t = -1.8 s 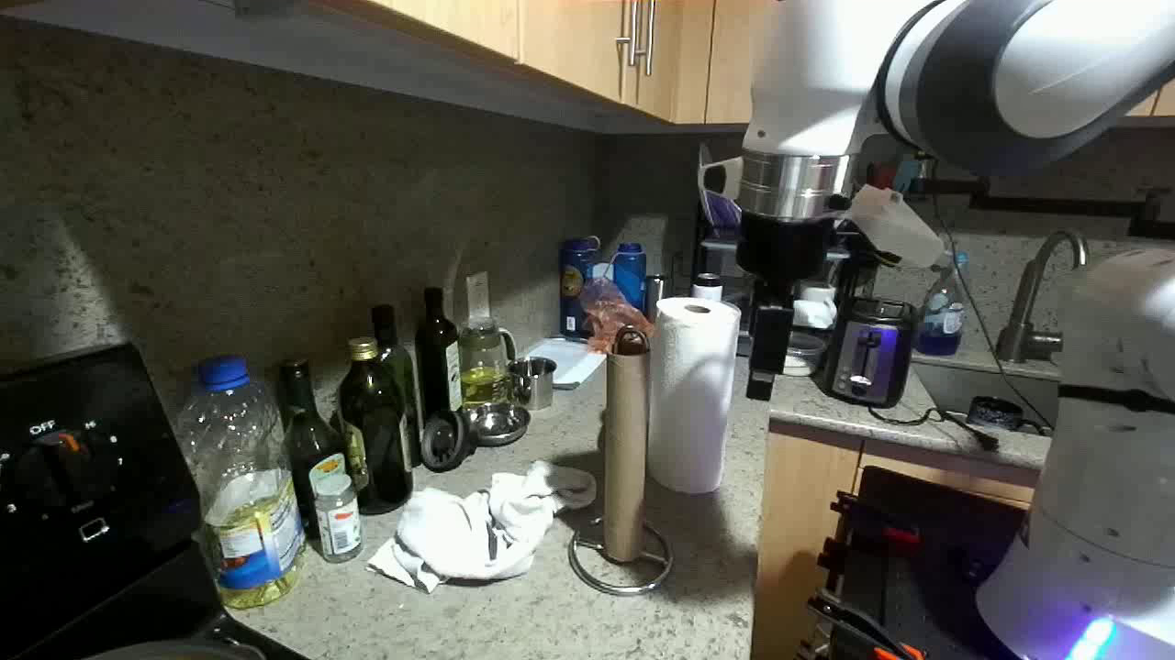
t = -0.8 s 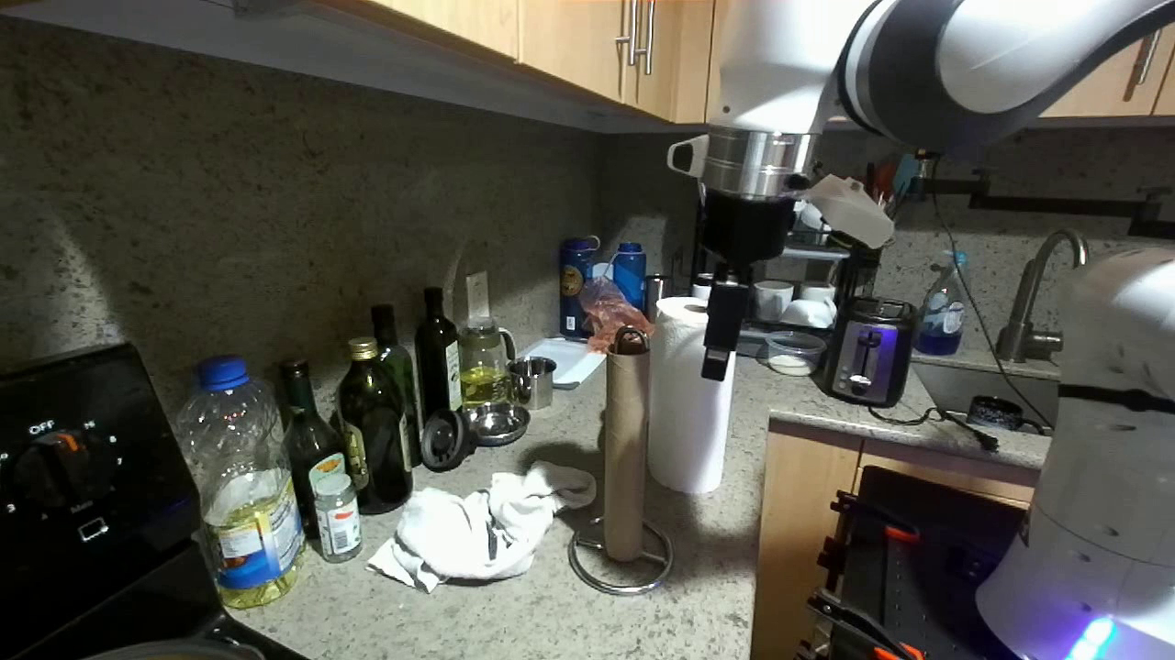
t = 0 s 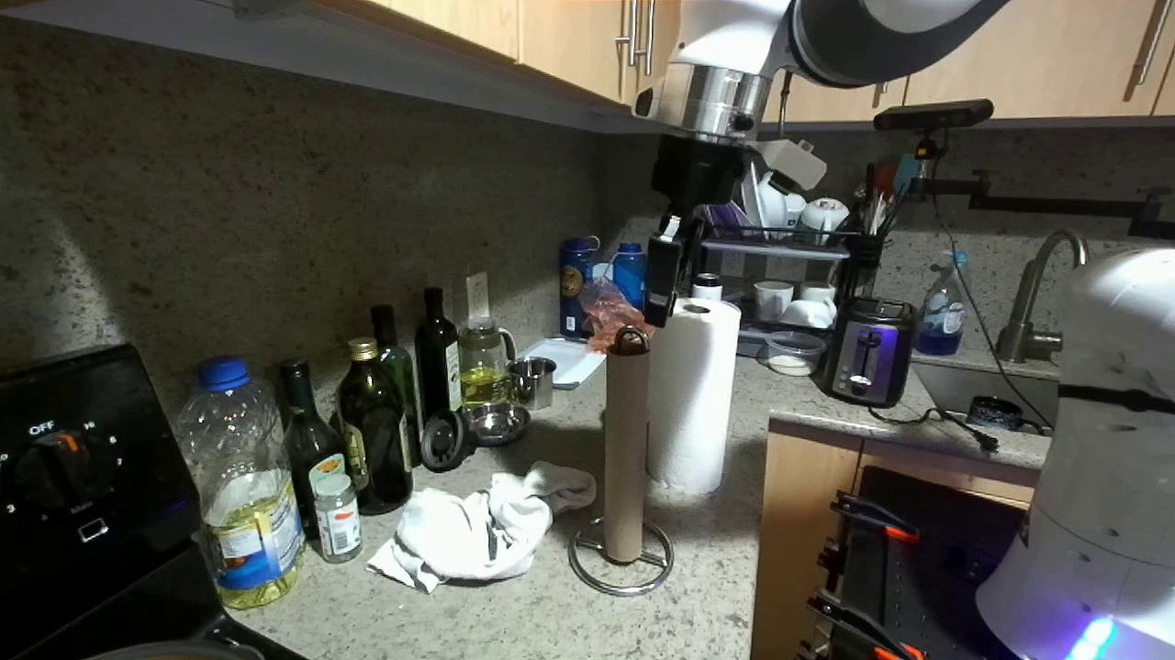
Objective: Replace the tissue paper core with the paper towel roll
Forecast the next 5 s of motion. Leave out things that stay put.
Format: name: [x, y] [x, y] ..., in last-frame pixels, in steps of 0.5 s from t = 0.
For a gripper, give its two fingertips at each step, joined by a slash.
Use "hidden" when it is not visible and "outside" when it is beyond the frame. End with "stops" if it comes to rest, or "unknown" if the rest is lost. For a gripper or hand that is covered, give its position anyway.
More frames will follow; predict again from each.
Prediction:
gripper: [659, 312]/[652, 323] [634, 336]/[632, 339] [617, 351]/[613, 357] [614, 358]/[610, 364] [610, 350]/[606, 355] stops

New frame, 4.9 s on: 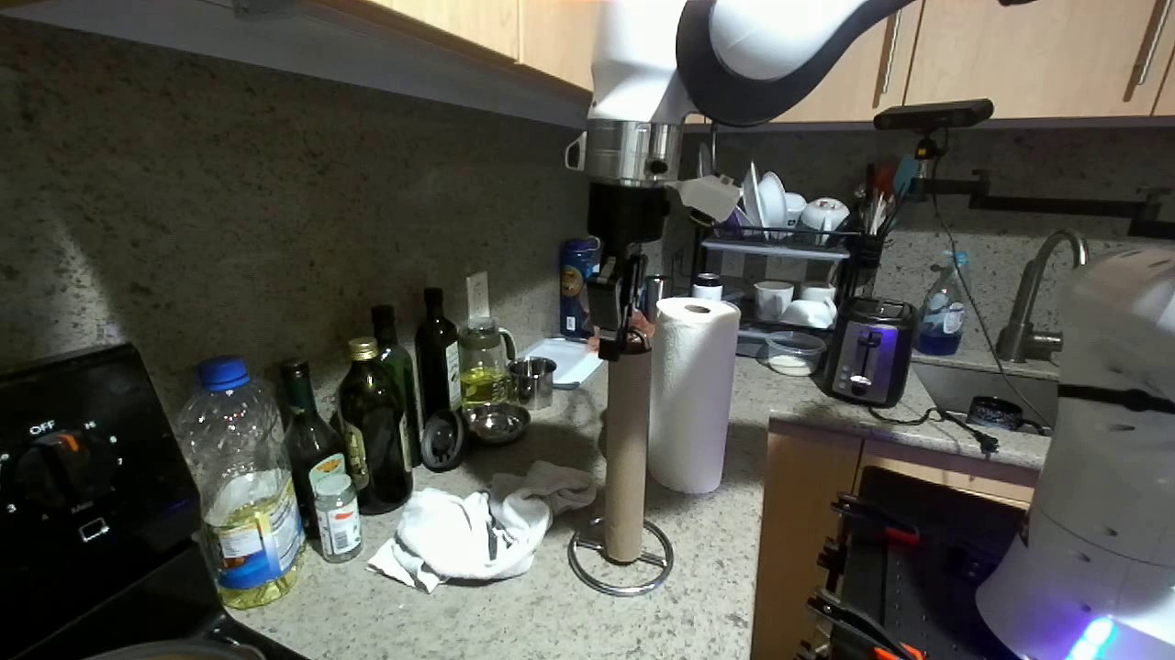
brown cardboard tube: [626, 453] [626, 453] [626, 453] [626, 453] [626, 453] [627, 453] [628, 453] [628, 452] [630, 451] [629, 441] [626, 416]
gripper: [614, 348]/[607, 357] [610, 354]/[609, 356] [612, 352]/[608, 358] [612, 352]/[607, 358] [616, 348]/[608, 359] [617, 346]/[611, 355] [622, 340]/[616, 349] [628, 352]/[622, 362] [626, 365]/[626, 365] [625, 353]/[625, 353] [624, 322]/[623, 322]

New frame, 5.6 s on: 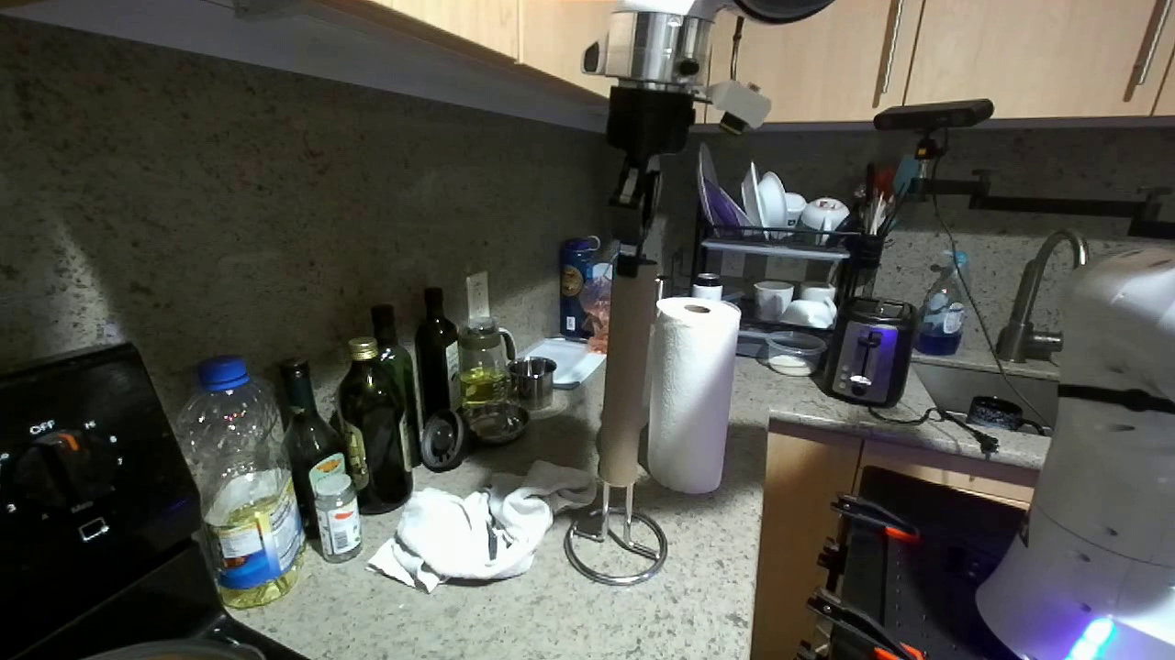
brown cardboard tube: [626, 372] [613, 331] [611, 292] [617, 243] [618, 179] [622, 127] [620, 129] [632, 219] [654, 343] [645, 434] [607, 495]
metal paper towel holder: [619, 458] [605, 451] [599, 449] [593, 446] [584, 443] stops
gripper: [625, 274]/[624, 275] [611, 226]/[611, 226] [612, 182]/[612, 183] [628, 128]/[628, 128] [637, 58]/[637, 58] outside outside [680, 50]/[680, 50] [704, 179]/[705, 179] [651, 298]/[652, 298] [598, 396]/[599, 397]

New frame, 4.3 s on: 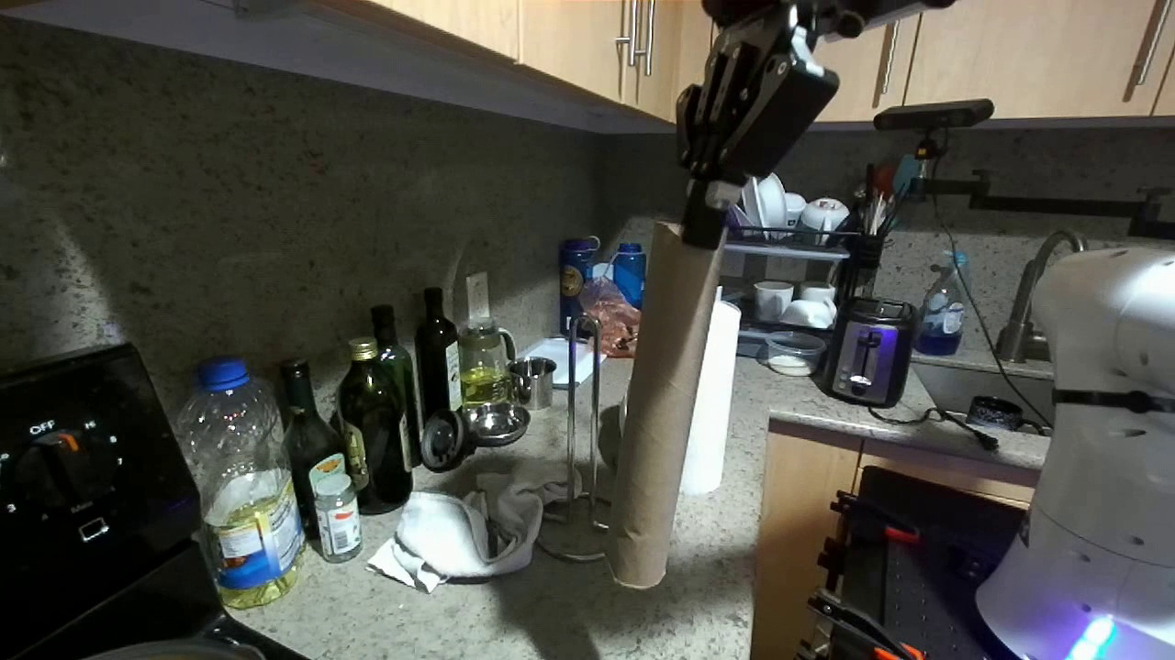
brown cardboard tube: [663, 405] [625, 466] [587, 527] [580, 539] stops
gripper: [689, 244]/[690, 244] [615, 356]/[616, 356] [580, 423]/[580, 423] [569, 438]/[570, 438] [569, 444]/[569, 445] [566, 439]/[569, 447] [562, 429]/[571, 450] [548, 393]/[559, 421] [545, 313]/[549, 332] [586, 232]/[581, 245] [650, 209]/[636, 222]

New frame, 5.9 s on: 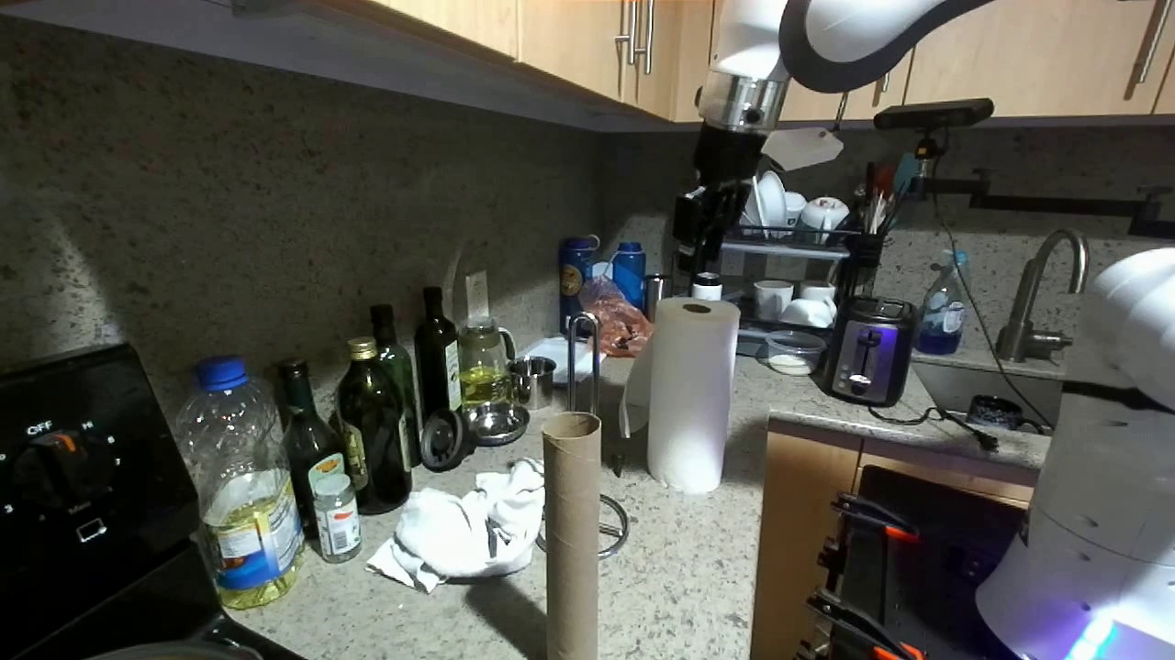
white paper towel roll: [692, 394] [692, 394] [692, 394] [691, 394] [686, 393] [683, 378] [691, 336] [702, 284] [697, 242] [696, 201] [703, 185]
gripper: [706, 259]/[685, 269] [703, 293]/[680, 302] [698, 305]/[675, 312] [688, 314]/[664, 323] [680, 327]/[661, 335] [679, 317]/[669, 323] [689, 261]/[681, 267] [705, 193]/[698, 197] [715, 135]/[711, 137] [731, 86]/[731, 85] [748, 61]/[753, 58]

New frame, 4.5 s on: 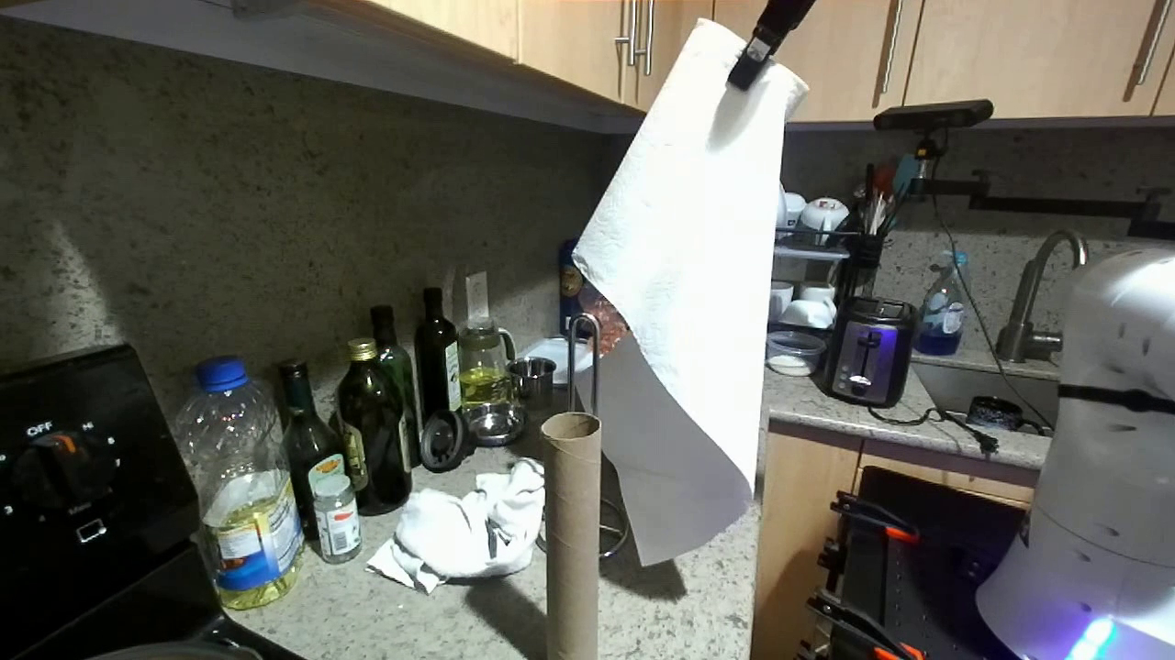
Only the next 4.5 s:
white paper towel roll: [696, 198] [703, 186] [696, 198] [665, 210] [662, 205] [667, 195] [669, 188] [660, 195] [648, 206] [641, 213]
gripper: [733, 84]/[733, 82] [749, 61]/[753, 58] [737, 75]/[743, 72] [693, 93]/[696, 93] [666, 65]/[668, 65] [683, 47]/[684, 48] [691, 53]/[692, 54] [675, 69]/[675, 70] [654, 83]/[653, 84] [647, 95]/[646, 96]

